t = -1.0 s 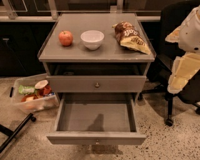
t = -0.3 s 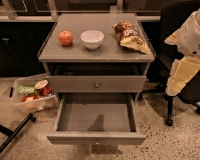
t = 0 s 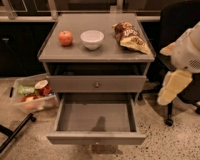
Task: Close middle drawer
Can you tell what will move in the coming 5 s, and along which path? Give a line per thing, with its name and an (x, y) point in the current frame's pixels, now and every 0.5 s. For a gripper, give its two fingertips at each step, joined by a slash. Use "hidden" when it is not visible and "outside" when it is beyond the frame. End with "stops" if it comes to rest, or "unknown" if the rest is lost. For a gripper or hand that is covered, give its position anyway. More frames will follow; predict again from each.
robot gripper: (160, 52)/(161, 103) (147, 78)/(145, 124) (135, 91)/(130, 133) (135, 89)/(128, 130) (135, 93)/(128, 133) (137, 106)/(129, 140) (136, 118)/(128, 144) (131, 130)/(127, 141) (129, 138)/(129, 140) (129, 138)/(128, 140) (127, 138)/(127, 140)

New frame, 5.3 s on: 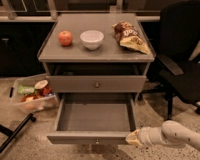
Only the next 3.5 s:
grey wooden drawer with knob: (97, 119) (97, 118) (97, 115) (97, 105) (97, 102) (97, 101) (97, 98) (98, 97)
robot gripper: (126, 138)/(126, 140) (126, 137)/(125, 144) (127, 131)/(127, 153) (126, 118)/(125, 144) (126, 113)/(125, 141) (125, 113)/(123, 137) (124, 108)/(121, 131) (122, 106)/(119, 129)

